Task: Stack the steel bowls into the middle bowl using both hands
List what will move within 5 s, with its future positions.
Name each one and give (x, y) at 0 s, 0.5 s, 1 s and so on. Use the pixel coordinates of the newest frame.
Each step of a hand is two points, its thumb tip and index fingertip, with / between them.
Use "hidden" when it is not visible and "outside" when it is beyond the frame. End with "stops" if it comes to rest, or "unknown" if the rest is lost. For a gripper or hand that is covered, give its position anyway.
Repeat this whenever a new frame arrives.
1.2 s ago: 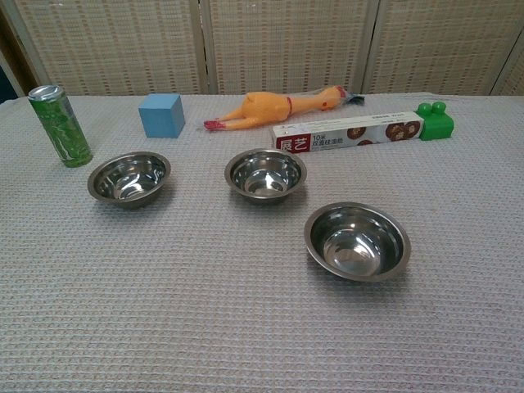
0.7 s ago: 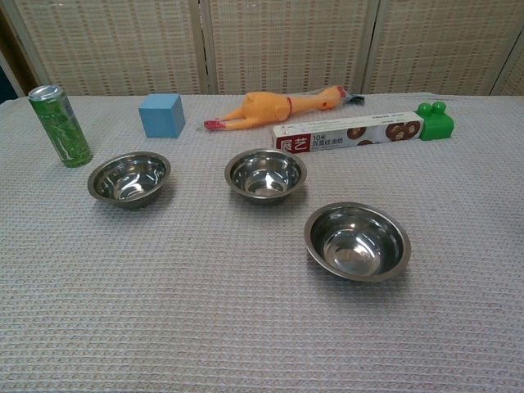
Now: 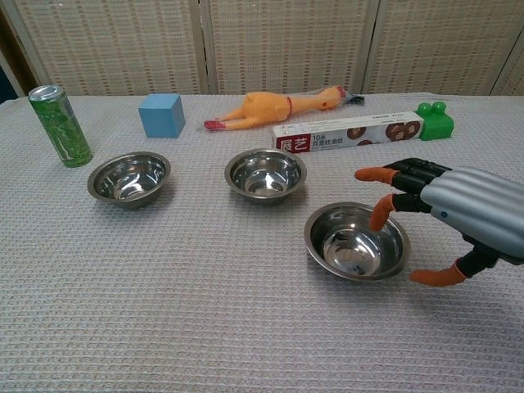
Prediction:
steel bowl: (357, 243) (351, 232) (344, 197) (306, 140) (275, 164) (264, 174) stops
steel bowl: (129, 179) (129, 179) (129, 179) (129, 179) (129, 179) (129, 179) (129, 179) (127, 180) (133, 170) (185, 132) (249, 151)
left robot hand: outside outside outside outside outside outside (58, 209)/(91, 156) (80, 207)/(99, 173) (117, 195)/(119, 187) (168, 158)/(169, 149) (228, 175)/(231, 168)
right robot hand: (412, 277)/(374, 228) (388, 257)/(377, 244) (375, 204)/(370, 198) (332, 147)/(329, 139) (304, 176)/(286, 132) (362, 169)/(337, 92) outside outside outside outside outside

